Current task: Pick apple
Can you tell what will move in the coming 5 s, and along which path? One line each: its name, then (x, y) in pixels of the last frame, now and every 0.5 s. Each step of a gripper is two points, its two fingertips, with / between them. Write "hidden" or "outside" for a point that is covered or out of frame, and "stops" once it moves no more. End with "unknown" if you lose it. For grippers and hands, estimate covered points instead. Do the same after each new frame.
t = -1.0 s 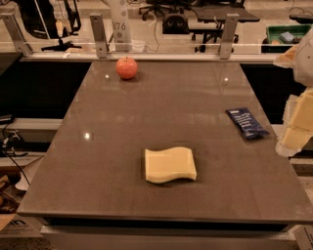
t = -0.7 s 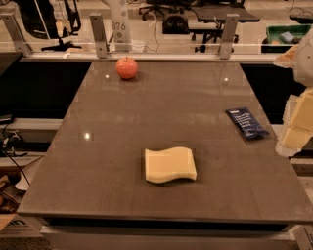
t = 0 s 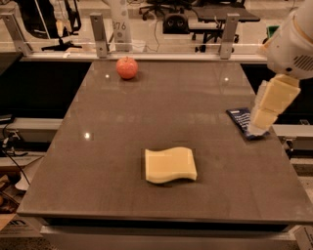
robot gripper: (254, 132)/(258, 51) (233, 113)/(241, 46) (217, 97)/(229, 40) (202, 91)/(219, 40) (187, 85)/(208, 39) (170, 85)/(194, 44) (154, 85)/(180, 49) (145, 85)/(171, 52) (136, 85)/(161, 55) (128, 83)/(153, 55) (122, 82)/(147, 55)

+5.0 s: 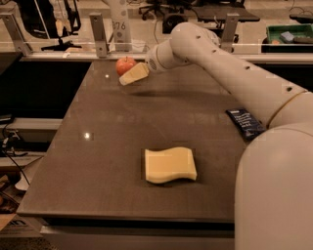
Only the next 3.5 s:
red apple: (127, 68) (127, 68) (127, 68) (125, 68) (124, 68) (125, 55) (125, 43) (126, 35)
robot gripper: (122, 82)/(147, 55) (116, 81)/(140, 55) (110, 81)/(134, 55) (113, 78)/(132, 58) (116, 75)/(129, 61) (117, 64)/(130, 48) (118, 53)/(131, 35) (118, 46)/(132, 27)

